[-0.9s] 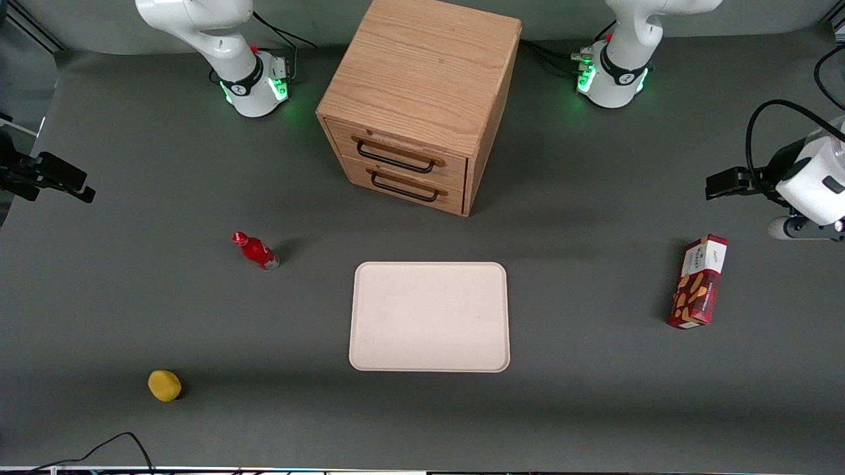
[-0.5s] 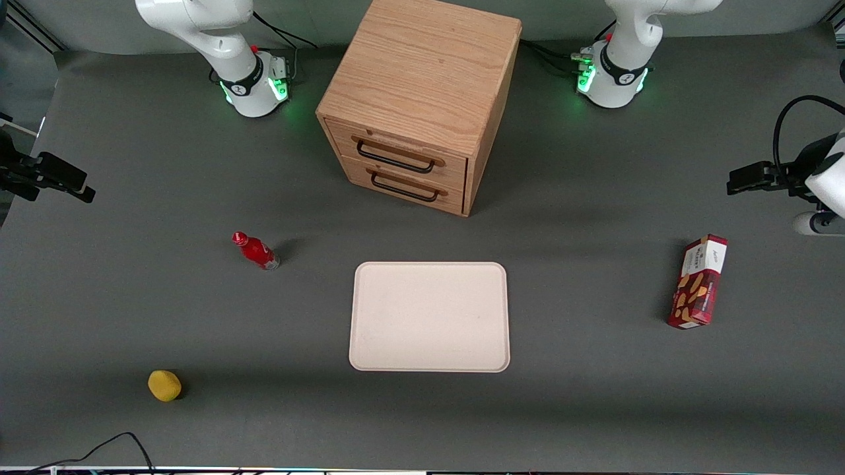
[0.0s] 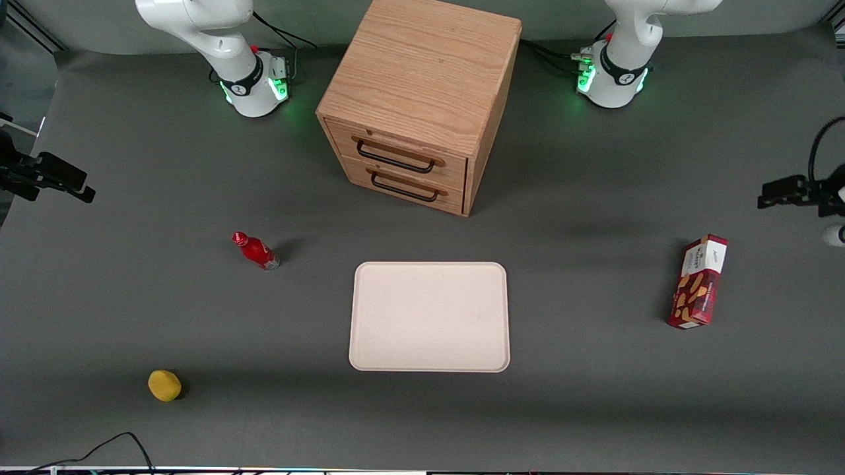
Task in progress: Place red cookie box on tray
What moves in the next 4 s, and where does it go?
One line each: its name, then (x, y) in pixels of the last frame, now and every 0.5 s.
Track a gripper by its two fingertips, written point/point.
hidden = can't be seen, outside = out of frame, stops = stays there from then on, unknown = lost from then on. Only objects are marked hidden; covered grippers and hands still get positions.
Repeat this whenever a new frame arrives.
red cookie box: (697, 281) (697, 281) (697, 281) (696, 282) (705, 263) (608, 276) (503, 303) (496, 313) (494, 313)
right gripper: (758, 205)/(763, 189) (717, 239)/(720, 226) (697, 260)/(701, 248) (695, 269)/(700, 257) (706, 253)/(711, 240) (598, 266)/(606, 255) (481, 291)/(494, 282) (473, 300)/(497, 291) (483, 285)/(502, 277)

